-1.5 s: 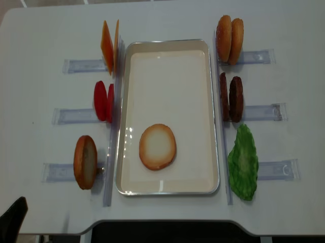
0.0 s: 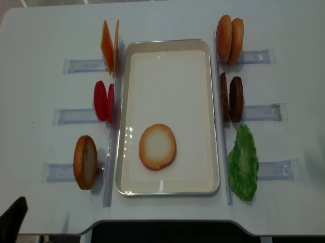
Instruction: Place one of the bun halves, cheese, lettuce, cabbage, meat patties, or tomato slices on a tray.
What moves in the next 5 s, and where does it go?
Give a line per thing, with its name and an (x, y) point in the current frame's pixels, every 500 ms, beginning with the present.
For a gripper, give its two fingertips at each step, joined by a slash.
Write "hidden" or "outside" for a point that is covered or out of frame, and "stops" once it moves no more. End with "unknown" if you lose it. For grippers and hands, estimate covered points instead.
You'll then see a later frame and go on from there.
green lettuce leaf: (246, 161) (246, 161) (246, 161) (246, 161) (246, 161) (246, 161) (246, 161) (246, 161) (245, 160) (243, 154) (213, 140)
right gripper: outside outside (288, 136)/(316, 134) (260, 139)/(296, 137) (245, 143)/(284, 140) (244, 146)/(278, 143) (247, 148)/(271, 146) (249, 148)/(263, 147) (250, 147)/(255, 147) (250, 140)/(255, 139) (221, 125)/(226, 124)

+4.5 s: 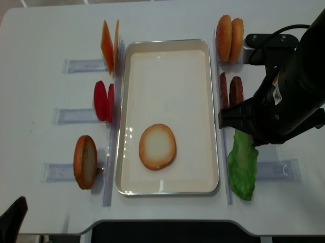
green lettuce leaf: (244, 154) (215, 140) (170, 135) (141, 142) (137, 141) (140, 135) (144, 141) (149, 143) (152, 144) (157, 145) (158, 146)
right gripper: (251, 140)/(256, 140) (223, 125)/(228, 124) (175, 120)/(180, 120) (144, 129)/(149, 128) (140, 129)/(145, 128) (144, 124)/(149, 123) (147, 130)/(152, 129) (158, 129)/(163, 128) (164, 129)/(168, 128) (162, 130)/(175, 129) (163, 132)/(185, 130)

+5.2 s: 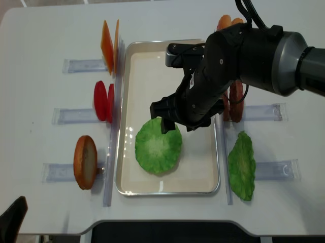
right gripper: (164, 132)/(189, 130) (178, 109)/(209, 106) (212, 87)/(247, 83) outside outside outside outside outside outside outside outside

